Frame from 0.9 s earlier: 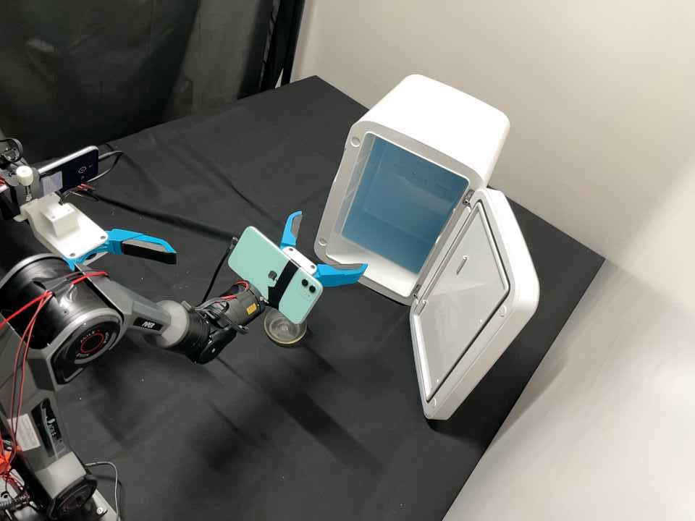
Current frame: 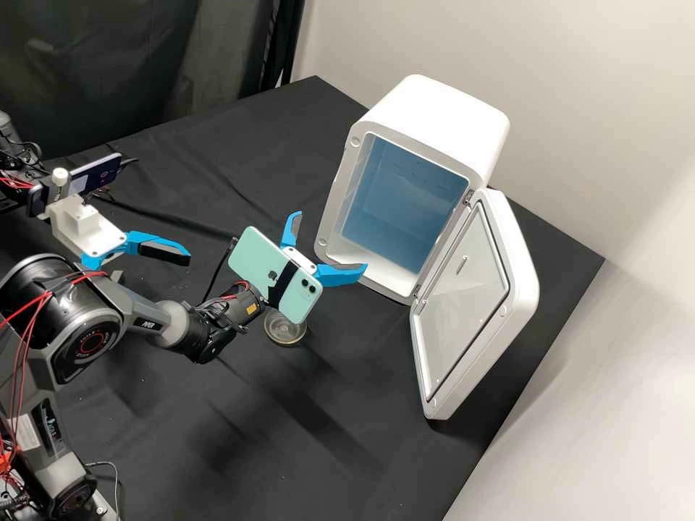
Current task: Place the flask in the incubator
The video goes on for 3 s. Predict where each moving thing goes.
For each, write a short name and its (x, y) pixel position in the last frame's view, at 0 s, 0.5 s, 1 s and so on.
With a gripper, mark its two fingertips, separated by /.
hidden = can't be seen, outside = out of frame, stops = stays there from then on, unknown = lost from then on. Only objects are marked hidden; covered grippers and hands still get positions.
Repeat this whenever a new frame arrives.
left gripper: (190, 262)/(117, 312) (208, 243)/(142, 293) (218, 246)/(163, 296) (216, 258)/(164, 308) (216, 263)/(166, 314) (221, 255)/(174, 305) (231, 245)/(185, 292)

